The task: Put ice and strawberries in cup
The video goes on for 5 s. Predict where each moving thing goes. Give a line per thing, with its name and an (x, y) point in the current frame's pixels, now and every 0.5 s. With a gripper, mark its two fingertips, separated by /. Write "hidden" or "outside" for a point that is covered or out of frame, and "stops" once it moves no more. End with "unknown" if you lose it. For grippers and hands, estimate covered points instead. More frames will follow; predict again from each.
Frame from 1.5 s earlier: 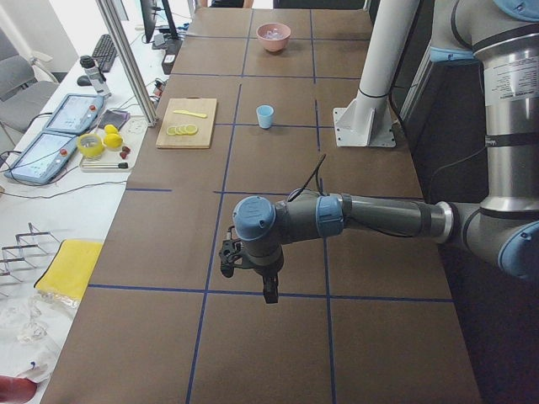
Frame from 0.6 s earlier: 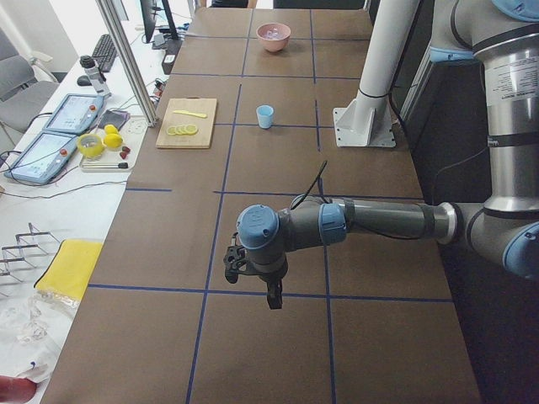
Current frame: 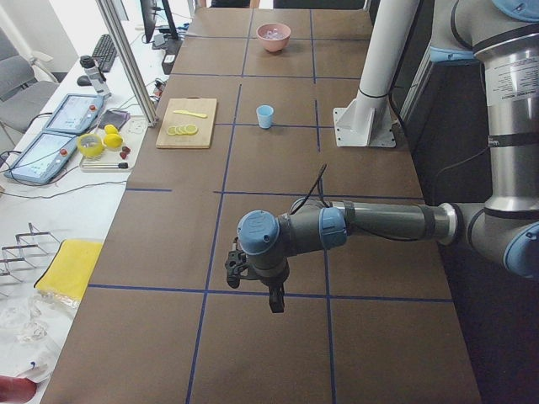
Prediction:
robot's left gripper: (280, 305)/(280, 273) (273, 305)/(275, 273) stops
robot's right gripper: (286, 4)/outside (285, 12)/(283, 6) (284, 19)/(281, 13) (283, 27)/(278, 21) (281, 31)/(276, 26) (281, 33)/(276, 27) (280, 34)/(275, 29) stops

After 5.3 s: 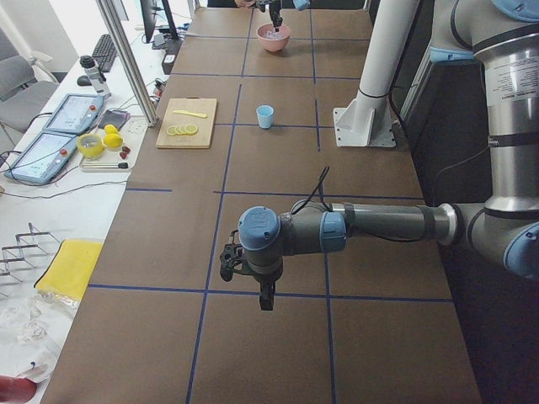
clear ice cube: (276, 35) (275, 32) (274, 31) (271, 57) (267, 83) (264, 103) (264, 107) hidden hidden hidden hidden
robot's left gripper: (270, 303)/(272, 272) (270, 303)/(272, 271) (269, 300)/(272, 268) (270, 293)/(274, 262) (270, 293)/(275, 262) (269, 293)/(275, 262) (270, 293)/(276, 262) (271, 293)/(276, 263) (271, 294)/(277, 263) stops
robot's right gripper: (278, 33)/(277, 31) (279, 28)/(277, 26) (275, 32)/(275, 31) (274, 62)/(274, 60) (270, 95)/(271, 94) (265, 107)/(267, 106) (265, 109)/(268, 106) (263, 108)/(270, 101) (263, 78)/(270, 74) (273, 51)/(277, 45) (280, 37)/(283, 30)

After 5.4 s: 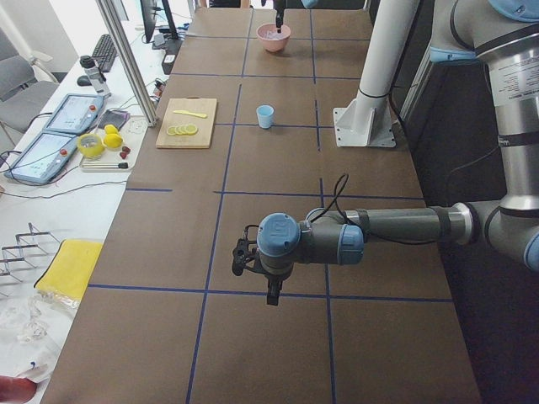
clear ice cube: (274, 36) (274, 36) (274, 36) (274, 36) (274, 36) (274, 36) (274, 36) (273, 36) (271, 36) (270, 39) (269, 70)
robot's right gripper: (280, 34)/(282, 27) (277, 37)/(279, 29) (276, 39)/(277, 31) (274, 39)/(276, 33) (275, 40)/(276, 33) (276, 40)/(277, 35) (276, 40)/(277, 37) (277, 37)/(277, 35) (277, 29)/(277, 27) (271, 44)/(273, 43) (272, 77)/(274, 76)

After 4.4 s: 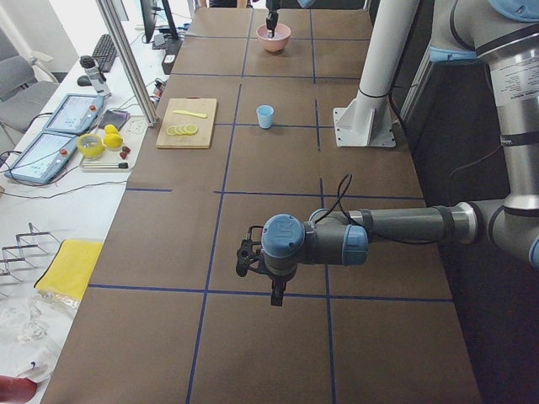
clear ice cube: (270, 35) (269, 67) (269, 88) hidden hidden hidden hidden hidden hidden hidden hidden
robot's right gripper: (271, 40)/(273, 39) (272, 74)/(274, 73) (266, 95)/(269, 94) (266, 105)/(269, 103) (266, 107)/(271, 104) (263, 101)/(269, 98) (264, 66)/(270, 63) (273, 42)/(277, 35) (276, 31)/(275, 23) (272, 33)/(269, 25) (272, 36)/(269, 27)

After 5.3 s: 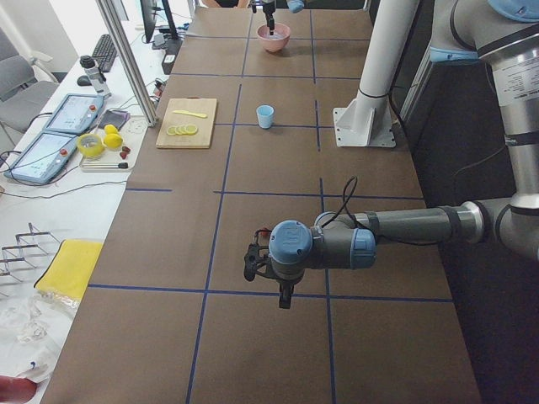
clear ice cube: (271, 35) (271, 35) (271, 35) (270, 34) (271, 41) (271, 53) (272, 64) (269, 85) (267, 103) (267, 105) hidden
robot's right gripper: (272, 36)/(270, 28) (273, 38)/(271, 31) (273, 38)/(271, 33) (272, 37)/(271, 35) (272, 34)/(271, 32) (272, 35)/(272, 33) (273, 64)/(274, 63) (266, 96)/(268, 95) (268, 107)/(270, 105) stops

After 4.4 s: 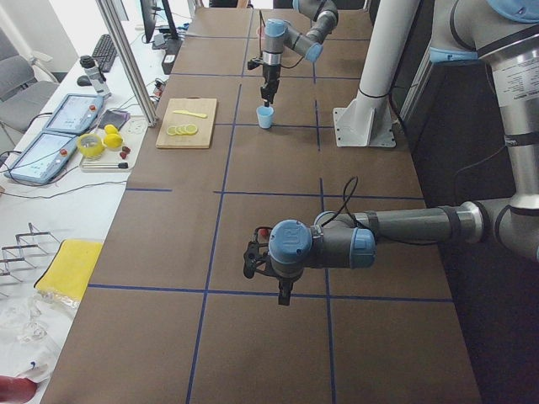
robot's left gripper: (285, 296)/(289, 264) (285, 296)/(289, 264) (285, 296)/(289, 264) (280, 286)/(283, 256) (274, 262)/(274, 236) (265, 237)/(265, 215) (268, 236)/(269, 216) (263, 240)/(264, 220) (263, 240)/(264, 221) (263, 240)/(264, 224) (264, 239)/(265, 230)
robot's right gripper: (267, 108)/(271, 105) (267, 108)/(271, 105) (264, 103)/(269, 100) (264, 69)/(272, 65) (273, 41)/(277, 36) (280, 24)/(280, 18) stops

